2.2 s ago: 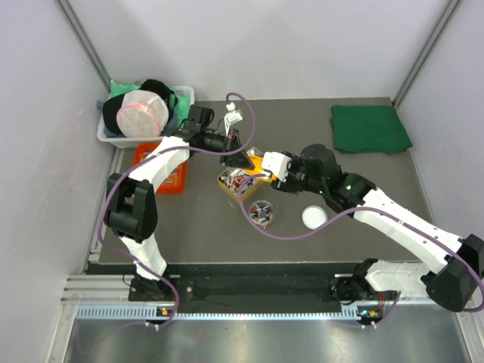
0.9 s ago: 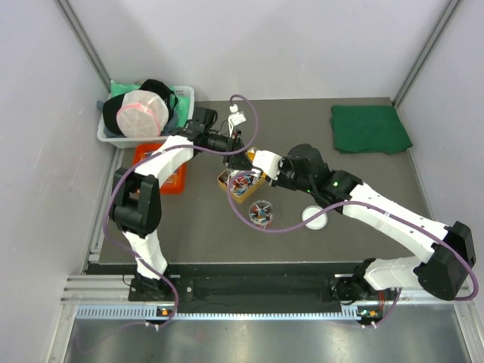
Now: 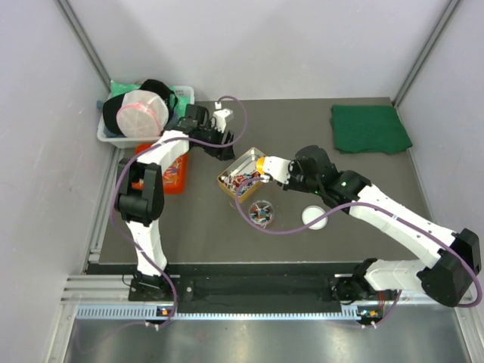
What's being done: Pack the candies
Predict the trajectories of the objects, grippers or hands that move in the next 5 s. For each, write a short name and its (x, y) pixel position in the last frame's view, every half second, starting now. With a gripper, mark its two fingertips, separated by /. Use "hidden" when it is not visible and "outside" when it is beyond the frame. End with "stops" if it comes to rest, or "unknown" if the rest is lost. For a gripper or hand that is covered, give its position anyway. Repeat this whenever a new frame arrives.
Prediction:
robot's left gripper: (224, 152)/(235, 158) (229, 158)/(236, 163) (231, 161)/(238, 166) (236, 163)/(238, 165) (239, 164)/(239, 164) (241, 161)/(241, 161) (242, 162)/(242, 162) (243, 161)/(243, 161) (244, 162)/(244, 162) stops
robot's right gripper: (294, 176)/(295, 170) (296, 177)/(298, 171) (295, 175)/(296, 169) (294, 177)/(295, 171) (292, 176)/(292, 170) (291, 171)/(289, 165) (287, 167)/(285, 162) (283, 165)/(280, 160) (280, 168)/(278, 164) (279, 173)/(277, 169) (275, 176)/(273, 171)

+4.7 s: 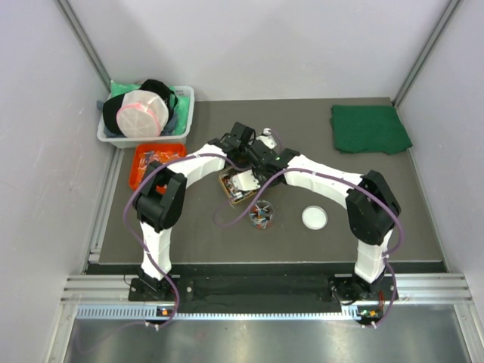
yellow plastic scoop: hidden hidden hidden (259, 181) (263, 185) (265, 187) (266, 186) (268, 185) (268, 185) (268, 185) hidden
robot's right gripper: (277, 175)/(275, 171) (273, 177)/(271, 173) (268, 183)/(267, 178) (265, 188)/(264, 183) (264, 192)/(265, 187) (265, 194)/(266, 189) (267, 192)/(267, 187) (270, 190)/(270, 185) stops

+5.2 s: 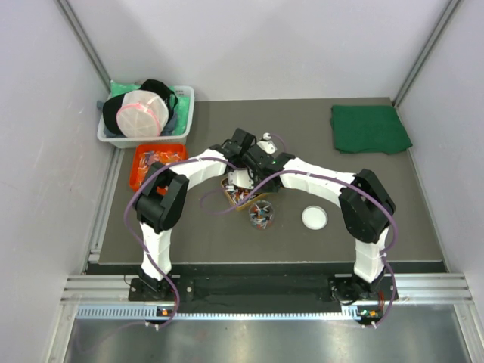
robot's left gripper: (247, 172)/(247, 172) (248, 172)/(248, 172) (249, 172)/(249, 172) (249, 172)/(250, 173) (250, 173)/(250, 173) (253, 178)/(253, 178) (252, 178)/(253, 179) (251, 175)/(254, 181) (247, 167)/(254, 180) stops

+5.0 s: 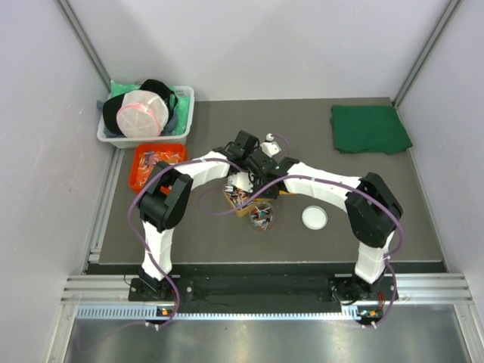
yellow plastic scoop: (266, 190) (268, 190) (269, 192) (269, 193) (269, 193) (267, 194) (267, 193) (269, 193) (277, 202) (289, 208) (291, 212)
robot's left gripper: (253, 172)/(258, 178) (253, 169)/(259, 177) (254, 169)/(260, 179) (253, 168)/(260, 178) (253, 165)/(262, 178) (255, 165)/(265, 178) (258, 163)/(269, 176) (255, 165)/(267, 177) (253, 165)/(264, 177) (245, 162)/(258, 174) (241, 160)/(254, 171)
robot's right gripper: (268, 194)/(268, 189) (269, 194)/(269, 188) (270, 196)/(271, 191) (271, 197)/(273, 192) (272, 198)/(274, 193) (272, 198)/(274, 193) (272, 196)/(273, 191) (275, 196)/(276, 191) (284, 207)/(285, 201) (300, 208)/(300, 202) (301, 208)/(300, 202)

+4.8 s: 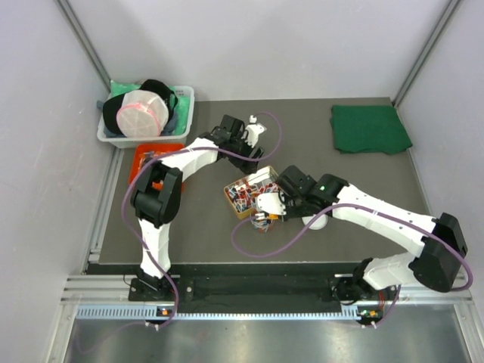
yellow plastic scoop: (291, 212) hidden hidden (293, 189) stops
robot's left gripper: (243, 160)/(256, 171) (239, 160)/(251, 171) (234, 164)/(245, 175) (231, 157)/(240, 166) (230, 169)/(235, 177) (228, 174)/(234, 182) (228, 176)/(232, 183) (228, 174)/(233, 181) (229, 179)/(233, 185) (228, 182)/(231, 187) (230, 186)/(232, 189)
robot's right gripper: (300, 208)/(299, 203) (302, 203)/(301, 197) (300, 193)/(300, 187) (304, 188)/(303, 182) stops

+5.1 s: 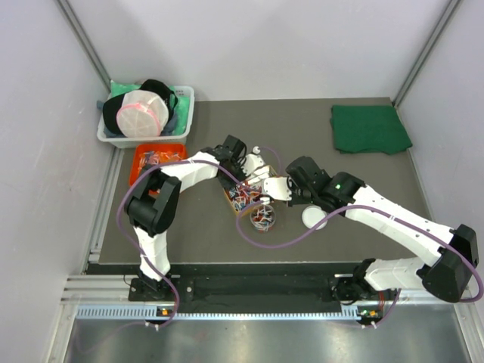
yellow plastic scoop: (295, 189) hidden hidden hidden (290, 169) (286, 167) (286, 168) hidden hidden hidden hidden
gold rectangular candy tin: (252, 191) (253, 191) (254, 181) (254, 174) (255, 173) (255, 174) (257, 176) (257, 176) stops
robot's left gripper: (231, 186)/(232, 188) (234, 187)/(234, 187) (235, 172)/(235, 172) (236, 169)/(236, 169) (237, 167)/(237, 167) (238, 168)/(238, 168) (240, 169)/(240, 169) (240, 170)/(240, 170) (240, 170)/(240, 170) (241, 171)/(241, 171) (243, 174)/(243, 174)
robot's right gripper: (305, 189)/(305, 183) (306, 190)/(305, 184) (303, 184)/(301, 179) (299, 172)/(297, 167) (299, 166)/(297, 161) (294, 165)/(291, 161) (293, 171)/(290, 167) (287, 176)/(285, 171) (280, 179)/(278, 174) (278, 184)/(277, 179) (278, 189)/(278, 184)

